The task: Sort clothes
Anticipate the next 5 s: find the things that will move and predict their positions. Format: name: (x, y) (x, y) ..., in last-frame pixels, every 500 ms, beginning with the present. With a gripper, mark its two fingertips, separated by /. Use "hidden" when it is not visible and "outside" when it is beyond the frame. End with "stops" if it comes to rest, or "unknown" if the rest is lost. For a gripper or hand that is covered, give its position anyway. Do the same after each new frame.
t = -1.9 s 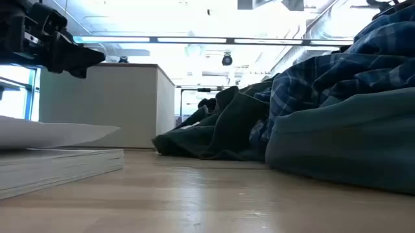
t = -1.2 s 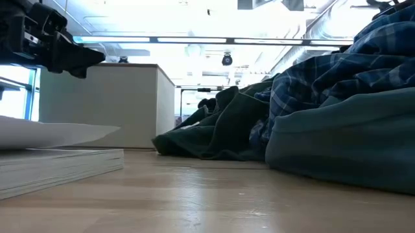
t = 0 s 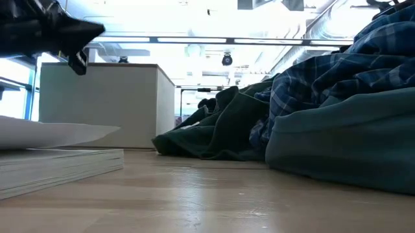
dark green garment: (224, 125) (224, 125) (224, 125) (224, 125) (224, 126) (224, 128) (239, 44) (142, 20) (124, 50) hidden hidden
robot's left gripper: (105, 27)/(104, 26) (112, 14)/(111, 13) (160, 29)/(160, 28) (209, 10)/(209, 9) (255, 75)/(261, 73) (256, 131)/(258, 132) outside outside (134, 32)/(135, 32) (117, 86)/(118, 87) (122, 54)/(129, 56)

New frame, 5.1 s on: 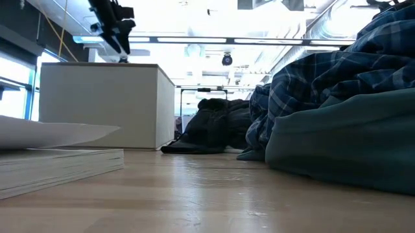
black garment: (214, 127) (214, 127) (214, 127) (214, 131) (224, 110) (191, 6) (141, 43) hidden hidden hidden hidden
robot's left gripper: (120, 52)/(128, 54) (157, 33)/(159, 32) (221, 54)/(226, 52) (236, 125)/(241, 128) (248, 66)/(249, 66) outside (146, 12)/(146, 12) (143, 103)/(144, 103) (136, 113)/(139, 114) (143, 51)/(149, 48) (172, 1)/outside

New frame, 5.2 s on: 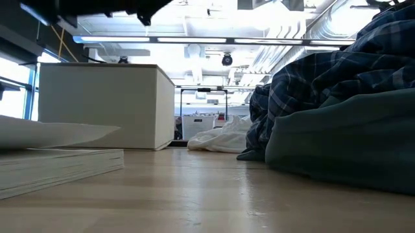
blue plaid shirt: (340, 81) (340, 81) (344, 79) hidden hidden hidden hidden hidden (106, 45) (97, 52) (89, 59)
teal garment: (347, 141) (347, 141) (345, 142) (340, 142) (336, 141) stops
robot's left gripper: outside (275, 35)/(278, 28) (317, 142)/(323, 142) (311, 108)/(311, 108) outside outside outside outside (139, 55)/(139, 55) (135, 123)/(135, 123) (129, 95)/(131, 96)

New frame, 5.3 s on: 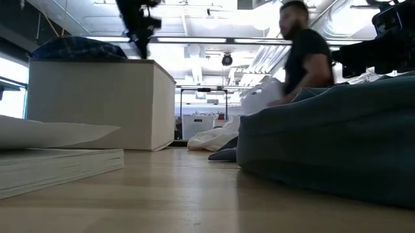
blue plaid shirt: (84, 63) (84, 63) (86, 63) (92, 59) (99, 55) stops
white storage box: (101, 105) (102, 104) (103, 104) (107, 102) (112, 100) (105, 101) stops
robot's left gripper: (146, 59)/(149, 60) (159, 86)/(161, 88) (158, 94)/(159, 95) (153, 44)/(153, 44) (153, 80)/(153, 81) (156, 79)/(155, 81) (148, 58)/(147, 63) (145, 83)/(145, 83) (150, 46)/(150, 46) (147, 81)/(146, 82) (155, 76)/(153, 78)

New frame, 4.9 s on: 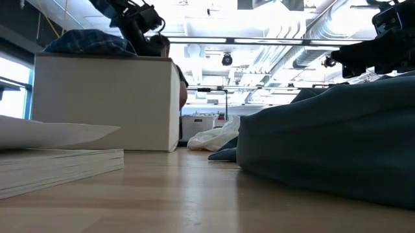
blue plaid shirt: (96, 57) (96, 56) (96, 56) (95, 54) (94, 51) (93, 49) (93, 49) (99, 45) (115, 33) hidden hidden
robot's left gripper: (155, 81)/(153, 82) (157, 65)/(154, 69) (155, 84)/(155, 85) (156, 43)/(156, 44) (155, 80)/(154, 81) (147, 73)/(146, 75) (148, 81)/(147, 81) (153, 48)/(153, 48) outside (133, 18)/(133, 18) (120, 132)/(120, 132)

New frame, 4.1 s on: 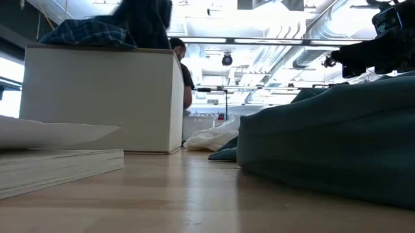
robot's left gripper: outside (132, 53)/(132, 53) (119, 130)/(119, 130) (129, 71)/(129, 71) (153, 58)/(154, 56) (145, 123)/(146, 123) (152, 67)/(152, 67) (132, 90)/(132, 90) (140, 94)/(142, 93) (140, 37)/(146, 32) (141, 42)/(143, 39)

